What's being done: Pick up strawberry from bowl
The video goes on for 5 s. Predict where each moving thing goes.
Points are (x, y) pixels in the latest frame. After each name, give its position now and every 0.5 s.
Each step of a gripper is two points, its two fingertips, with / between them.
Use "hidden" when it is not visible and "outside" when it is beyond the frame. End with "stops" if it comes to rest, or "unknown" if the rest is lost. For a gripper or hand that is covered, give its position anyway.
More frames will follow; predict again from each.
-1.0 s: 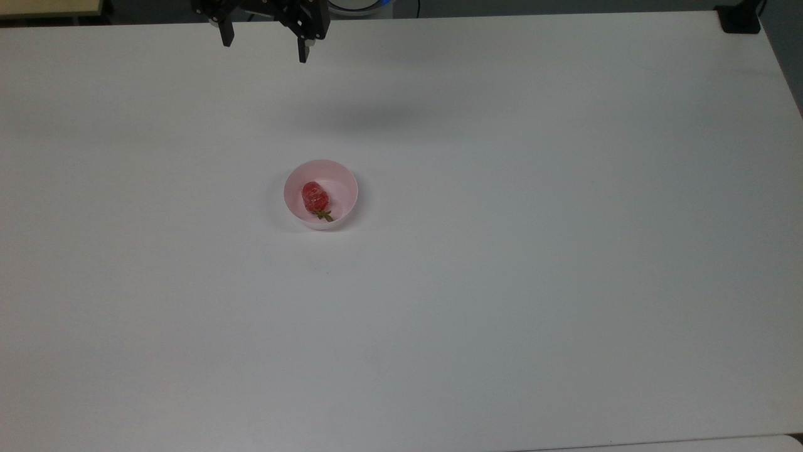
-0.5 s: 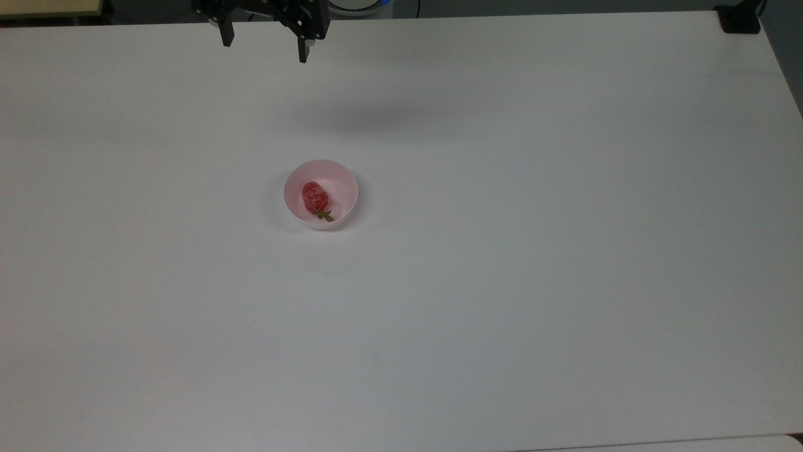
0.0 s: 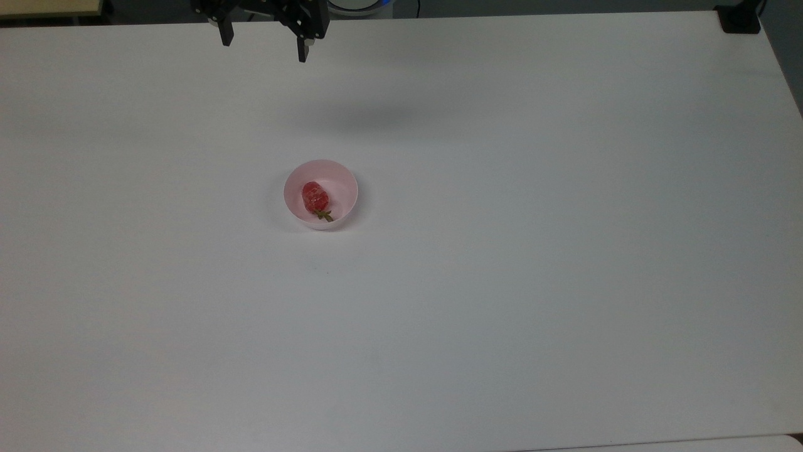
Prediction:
red strawberry: (316, 200) (316, 200) (316, 200) (316, 200) (316, 200) (316, 202) (317, 205) (314, 204) (301, 197) (238, 170) (164, 167)
gripper: (231, 43)/(299, 56) (224, 78)/(290, 82) (252, 150)/(308, 157) (274, 178)/(321, 188) (297, 197)/(342, 207) (299, 204)/(341, 212) (308, 208)/(332, 213) (308, 209)/(330, 213) (299, 202)/(322, 207) (227, 173)/(252, 177) (155, 173)/(178, 175)

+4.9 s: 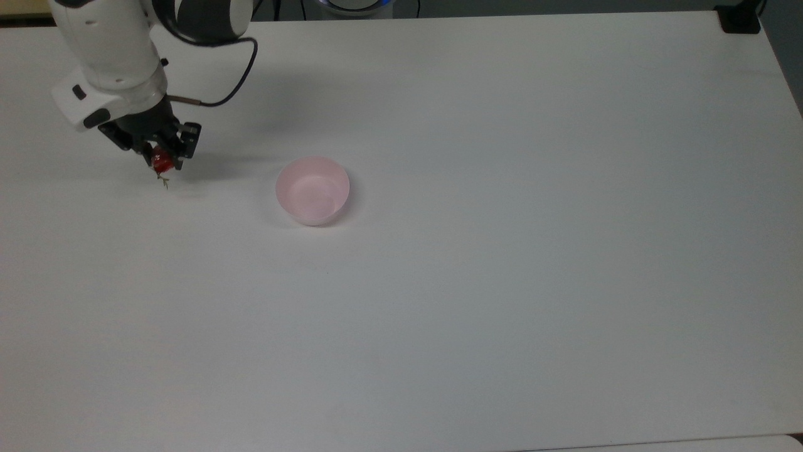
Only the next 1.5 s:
red strawberry: (163, 163) (166, 190) stops
gripper: (157, 167)/(181, 169) (159, 197)/(188, 200) (126, 176)/(183, 185) (160, 100)/(222, 115)

